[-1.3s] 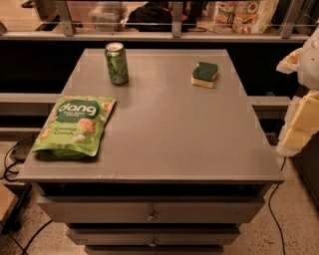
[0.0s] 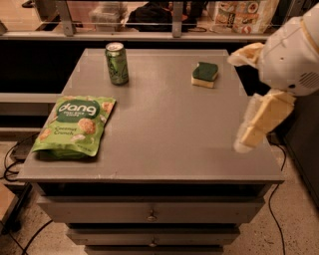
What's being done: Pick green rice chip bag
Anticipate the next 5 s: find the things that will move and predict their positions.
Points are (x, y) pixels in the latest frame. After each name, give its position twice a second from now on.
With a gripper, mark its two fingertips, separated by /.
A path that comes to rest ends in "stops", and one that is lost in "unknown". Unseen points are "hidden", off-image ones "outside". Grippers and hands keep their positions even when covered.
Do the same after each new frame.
green rice chip bag: (75, 127) (75, 127) (75, 127) (75, 127) (75, 127) (75, 127) (75, 127) (75, 127) (77, 125) (78, 122) (78, 120)
robot gripper: (241, 148)/(230, 60) (218, 150)/(208, 61) (194, 152)/(186, 61) (156, 157)/(151, 72) (118, 162)/(115, 83) (88, 161)/(87, 89) (68, 163)/(69, 95) (57, 165)/(60, 101) (58, 161)/(67, 106) (60, 153)/(68, 107) (61, 144)/(68, 108)

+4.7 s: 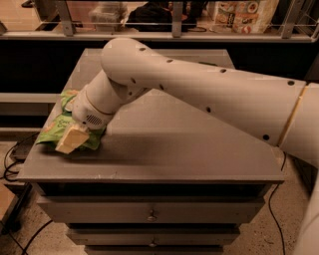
robot gripper: (60, 150)/(68, 107) (61, 144)/(68, 108) (61, 143)/(68, 108) (61, 143)/(68, 108) (61, 142)/(68, 108) (61, 142)/(68, 108) (61, 142)/(68, 108) (62, 146)/(68, 107) (63, 158)/(67, 106) (62, 145)/(66, 107) (64, 126)/(67, 111)

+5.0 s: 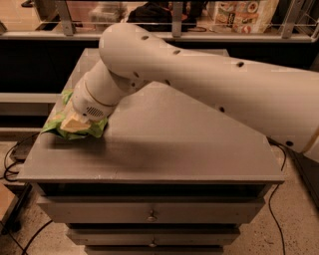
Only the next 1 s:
green rice chip bag: (79, 116) (70, 107) (60, 97)
robot gripper: (64, 126)/(67, 111) (54, 109)/(57, 98) (44, 93)/(47, 86)

